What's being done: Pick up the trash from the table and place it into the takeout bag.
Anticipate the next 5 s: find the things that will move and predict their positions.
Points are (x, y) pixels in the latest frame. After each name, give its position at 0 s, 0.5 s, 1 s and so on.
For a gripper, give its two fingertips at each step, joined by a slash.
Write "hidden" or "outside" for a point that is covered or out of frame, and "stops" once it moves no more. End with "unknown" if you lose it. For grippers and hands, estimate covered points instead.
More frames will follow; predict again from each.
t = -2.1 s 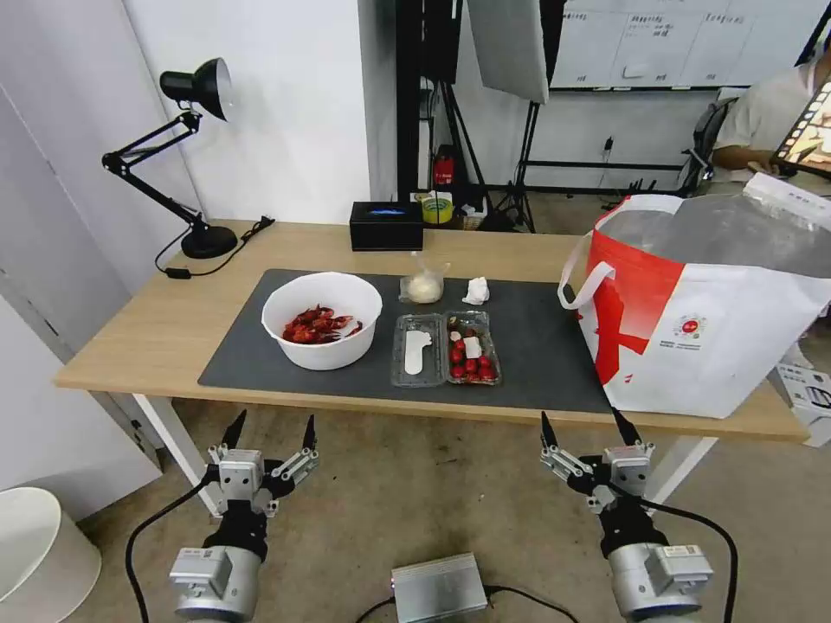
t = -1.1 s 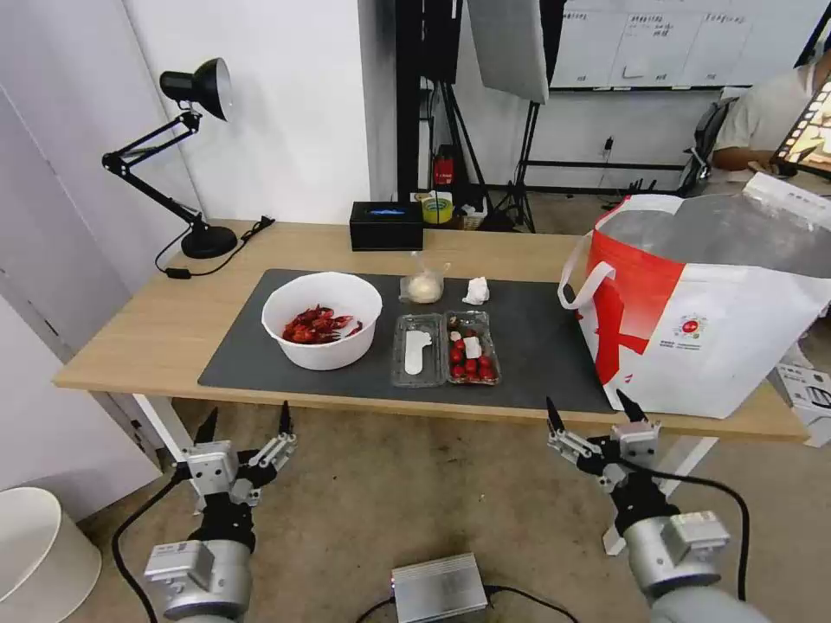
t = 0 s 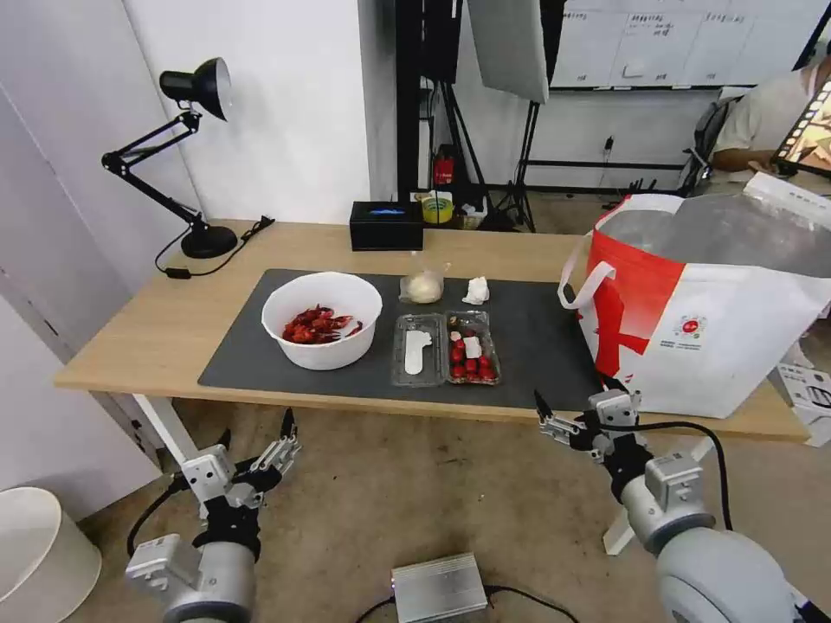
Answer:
robot's left gripper: (228, 435)/(291, 411) (247, 442)/(305, 414) (267, 451)/(317, 417) (299, 455)/(337, 414) (325, 434)/(356, 391) (344, 433)/(373, 389) (356, 434)/(386, 391) (370, 423)/(399, 380) (390, 412)/(418, 370) (403, 402)/(431, 359) (412, 405)/(442, 361)
robot's right gripper: (600, 376)/(536, 394) (595, 377)/(532, 395) (595, 378)/(532, 395) (596, 380)/(532, 396) (596, 382)/(533, 398) (595, 384)/(532, 399) (595, 386)/(532, 401) (596, 391)/(533, 405) stops

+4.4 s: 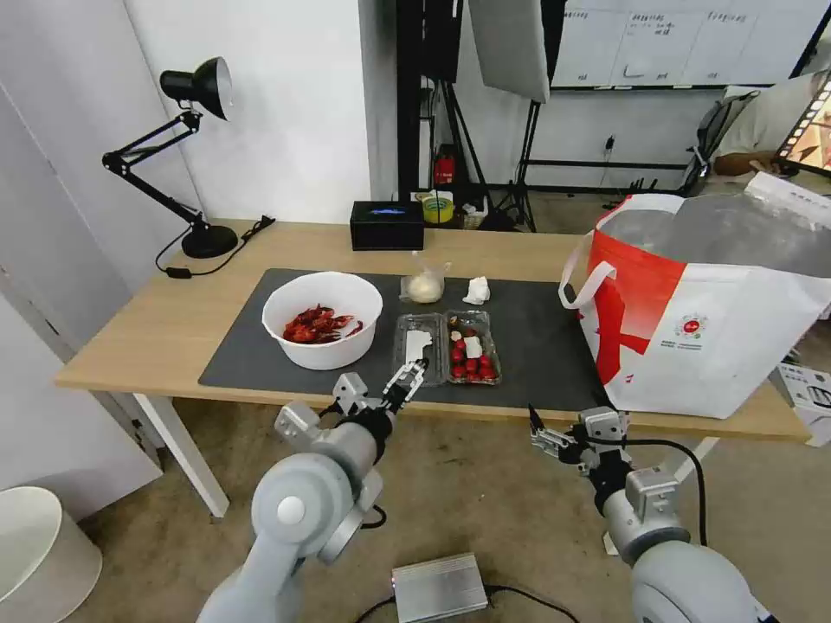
robot's left gripper: (399, 402)/(427, 359) (409, 403)/(438, 359) (419, 400)/(451, 357) (431, 396)/(463, 354) (429, 392)/(461, 350) (428, 394)/(459, 353) (431, 390)/(463, 348) (424, 388)/(456, 346) (421, 383)/(451, 340) (420, 373)/(448, 329) (421, 361)/(450, 317)
robot's right gripper: (594, 396)/(531, 408) (595, 397)/(532, 409) (595, 397)/(532, 409) (596, 401)/(533, 412) (597, 402)/(534, 413) (598, 403)/(534, 413) (598, 404)/(535, 414) (595, 406)/(532, 416) (592, 408)/(529, 418) stops

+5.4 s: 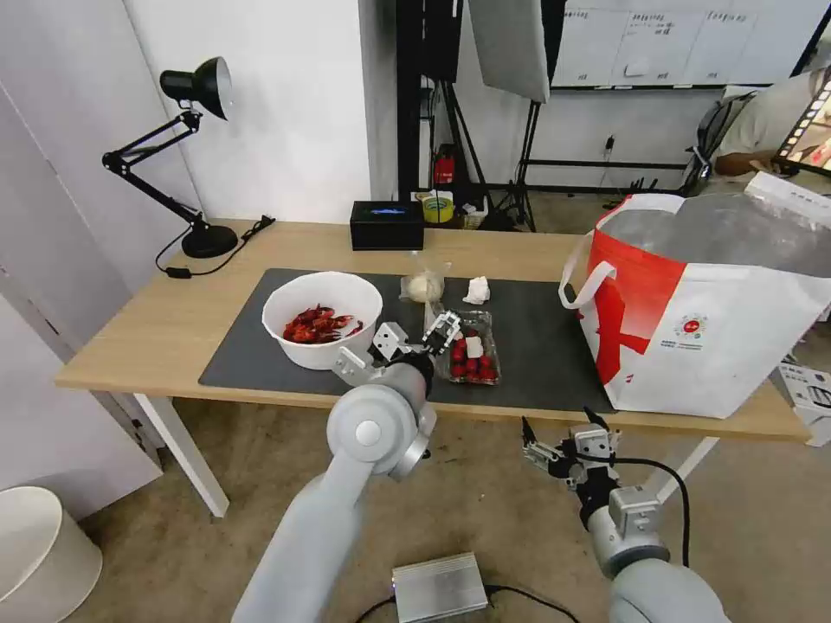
robot's left gripper: (427, 356)/(457, 312) (436, 350)/(468, 307) (457, 344)/(492, 302) (466, 343)/(505, 310) (448, 346)/(467, 340) (458, 337)/(458, 337) (475, 353)/(475, 353) (465, 354)/(465, 354) (467, 363)/(467, 363) (467, 370)/(467, 370) (482, 373)/(482, 373)
robot's right gripper: (587, 412)/(525, 421) (586, 414)/(524, 422) (591, 414)/(528, 422) (599, 412)/(535, 419) (610, 410)/(544, 417) (608, 410)/(542, 415) (610, 407)/(545, 405) (607, 404)/(545, 398) (595, 398)/(540, 381) (576, 380)/(533, 351) (577, 373)/(539, 340)

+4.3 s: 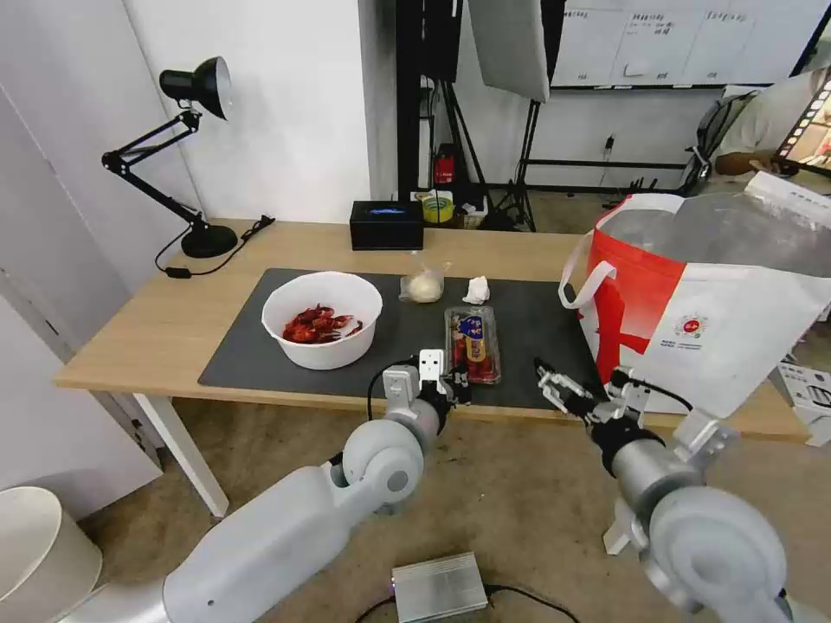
robot's left gripper: (467, 366)/(467, 366) (485, 375)/(485, 375) (474, 365)/(474, 365) (464, 364)/(464, 364) (458, 363)/(459, 363) stops
robot's right gripper: (585, 386)/(536, 363) (581, 374)/(541, 342) (575, 375)/(537, 343) (569, 367)/(534, 332) (565, 358)/(532, 322) (556, 352)/(525, 316) (547, 350)/(516, 315) (530, 347)/(497, 315) (517, 338)/(483, 307) (511, 335)/(477, 306) (504, 337)/(469, 308)

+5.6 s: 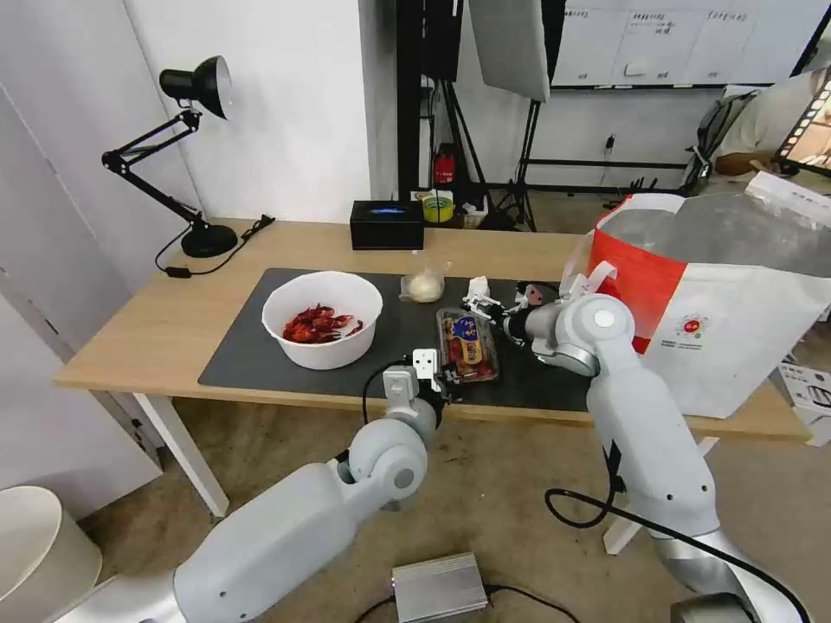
clear plastic clamshell box of cherry tomatoes: (467, 344) (467, 344) (467, 344) (467, 344) (465, 344) (462, 344) (461, 344) (462, 344) (467, 344) (472, 332) (478, 316)
robot's left gripper: (454, 366)/(455, 366) (454, 367)/(454, 367) (454, 367)/(454, 367) (454, 367)/(454, 367) (453, 366)/(454, 366) (454, 366)/(454, 366) (452, 363)/(453, 363) (430, 345)/(457, 344) (395, 341)/(447, 337) (367, 349)/(420, 344) (352, 357)/(404, 350)
robot's right gripper: (496, 337)/(462, 307) (490, 335)/(456, 306) (488, 338)/(454, 310) (483, 341)/(449, 311) (478, 340)/(454, 319) (467, 334)/(462, 330) (466, 333)/(466, 333) (467, 332)/(467, 332) (472, 328)/(472, 328) (477, 319)/(477, 319) (483, 300)/(483, 299)

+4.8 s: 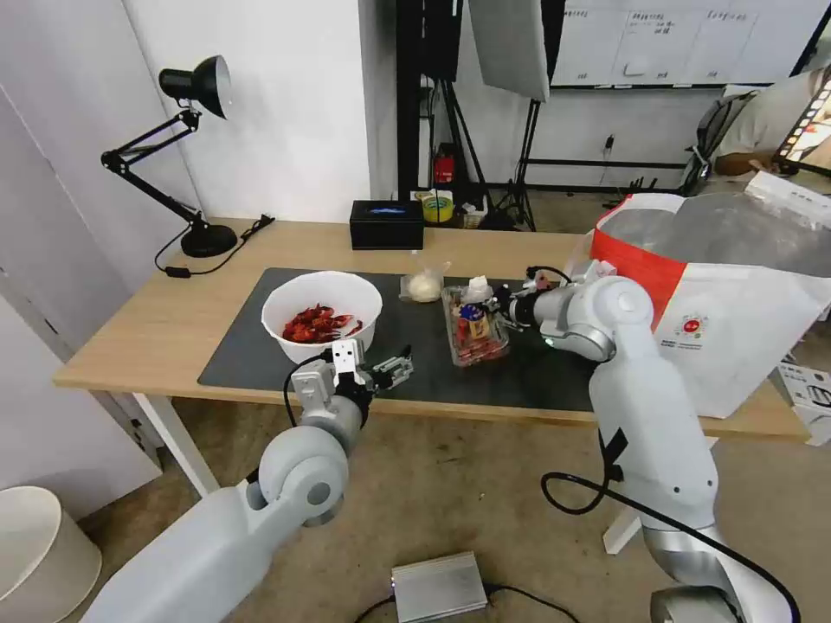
clear plastic clamshell box of cherry tomatoes: (475, 324) (482, 304) (487, 274) (506, 249) (549, 222) (598, 202) (653, 193) (707, 197) (716, 212) (713, 225) (705, 235)
robot's left gripper: (358, 354)/(410, 347) (338, 358)/(390, 351) (309, 362)/(362, 352) (301, 365)/(355, 354) (299, 370)/(353, 359) (299, 371)/(353, 361) (299, 373)/(354, 363) (299, 379)/(354, 369) (302, 379)/(357, 369) (298, 384)/(353, 374) (299, 387)/(355, 376)
robot's right gripper: (480, 307)/(480, 307) (486, 281)/(486, 281) (490, 252)/(490, 252) (515, 227)/(514, 226) (553, 195)/(553, 195) (608, 177)/(608, 177) (672, 167)/(672, 167) (722, 175)/(722, 174) (734, 196)/(734, 196) (730, 210)/(730, 210) (719, 220)/(719, 220)

